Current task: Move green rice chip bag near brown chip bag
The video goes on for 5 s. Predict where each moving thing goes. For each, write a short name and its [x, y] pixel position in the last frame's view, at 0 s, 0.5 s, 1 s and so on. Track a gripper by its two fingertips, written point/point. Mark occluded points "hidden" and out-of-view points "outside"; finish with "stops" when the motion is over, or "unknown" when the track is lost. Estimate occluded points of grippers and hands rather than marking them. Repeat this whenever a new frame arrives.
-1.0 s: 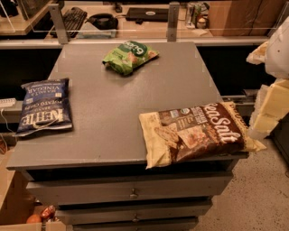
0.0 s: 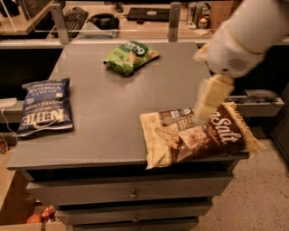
green rice chip bag: [129, 57] [129, 57] [129, 57] [129, 57] [129, 57] [129, 57] [129, 57] [128, 57] [128, 55] [127, 53] [125, 50]
robot gripper: [199, 121]/[196, 57] [176, 109]/[176, 50] [152, 97]/[156, 43] [133, 86]/[141, 39] [124, 80]/[136, 38] [117, 75]/[132, 40] [112, 74]/[129, 45] [111, 68]/[125, 50] [114, 65]/[122, 55] [114, 58]/[121, 50] [115, 51]/[119, 45]

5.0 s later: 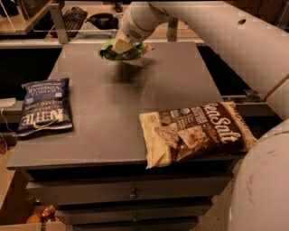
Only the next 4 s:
green rice chip bag: [125, 50] [132, 58] [141, 66] [156, 74] [167, 79] [164, 89] [163, 92] stops
robot gripper: [115, 51]/[119, 45] [121, 59]/[126, 52] [130, 66]/[134, 59] [145, 74]/[149, 67] [158, 79]/[162, 73] [153, 91]/[163, 75] [151, 101]/[168, 65] [163, 94]/[183, 55] [186, 71]/[197, 33]

